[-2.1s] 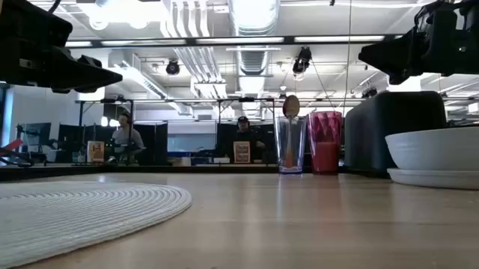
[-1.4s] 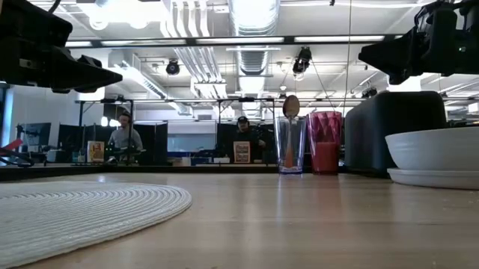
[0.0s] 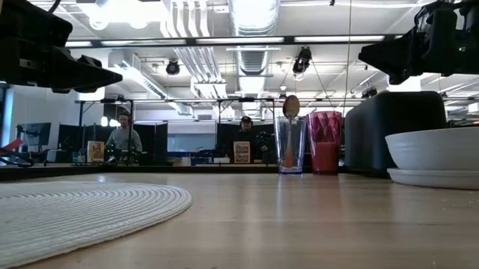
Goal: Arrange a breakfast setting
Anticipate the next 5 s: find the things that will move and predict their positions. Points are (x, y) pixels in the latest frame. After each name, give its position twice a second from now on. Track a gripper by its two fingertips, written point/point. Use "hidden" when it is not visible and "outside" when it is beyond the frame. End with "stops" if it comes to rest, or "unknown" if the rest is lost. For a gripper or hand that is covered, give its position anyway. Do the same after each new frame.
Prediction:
robot's left gripper: (121, 80)/(114, 79) (121, 80)/(114, 79) (121, 80)/(114, 79) (121, 80)/(114, 79) (121, 80)/(114, 79) (122, 73)/(116, 72) (121, 27)/(116, 22) outside outside outside outside

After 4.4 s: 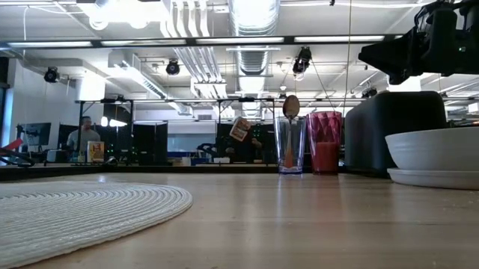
robot's left gripper: outside outside outside outside outside (66, 16)/outside (87, 35)/(105, 14) (92, 39)/(108, 17) outside outside outside

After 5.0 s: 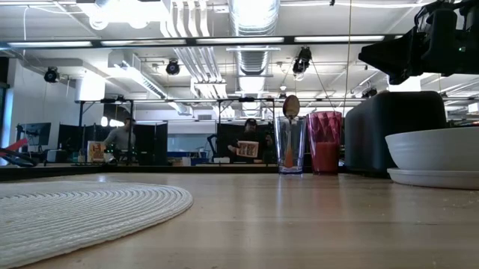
orange Pumpkin O's cereal box: hidden hidden hidden (1, 24) (7, 57) (23, 87) (41, 89) (49, 90) (54, 92) (56, 93) (58, 93)
round white woven placemat: (76, 214) (77, 215) (78, 217) (85, 220) (91, 222) (99, 223) stops
robot's left gripper: outside outside outside outside outside outside (80, 18)/(80, 18) (101, 49)/(101, 49) (111, 27)/(111, 27) (115, 19)/(115, 19) outside

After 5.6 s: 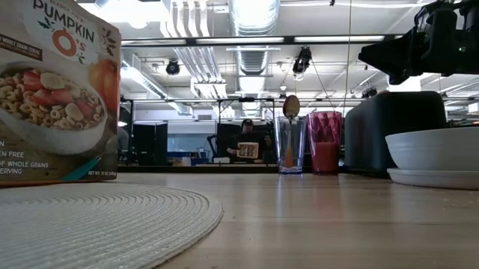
robot's left gripper: outside outside outside outside outside outside/(22, 83) outside/(27, 81) (12, 84)/(25, 81) (14, 84)/(15, 84) (15, 91)/(16, 91) (45, 110)/(46, 111)

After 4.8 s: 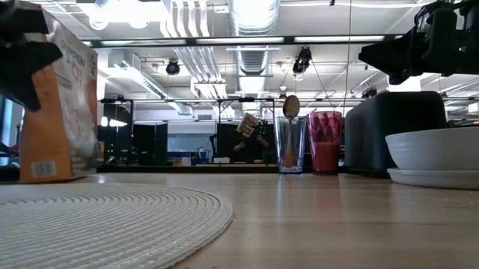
orange Pumpkin O's cereal box: (58, 97) (73, 103) (78, 111) (86, 116) (90, 114) stops
robot's left gripper: (35, 106)/(37, 106) (51, 112)/(52, 113) (54, 115)/(55, 115) (71, 110)/(76, 111) (63, 114)/(69, 115) (61, 118)/(67, 119) (60, 116)/(70, 119) (43, 121)/(60, 128) (76, 116)/(89, 120) (66, 103)/(73, 92) (46, 125)/(40, 116)

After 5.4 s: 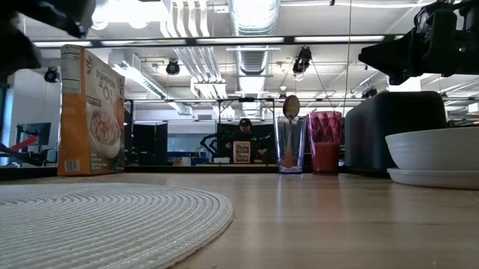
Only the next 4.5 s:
round white woven placemat: (106, 224) (106, 224) (110, 224) (129, 222) (147, 213) (165, 204) (176, 198) (178, 199) (197, 197) (228, 193)
robot's left gripper: outside outside outside (24, 202)/outside (136, 183)/(128, 191) (193, 178)/(188, 184) (202, 175)/(196, 181) (136, 178)/(124, 183) (175, 186)/(166, 193) (199, 181)/(194, 188)

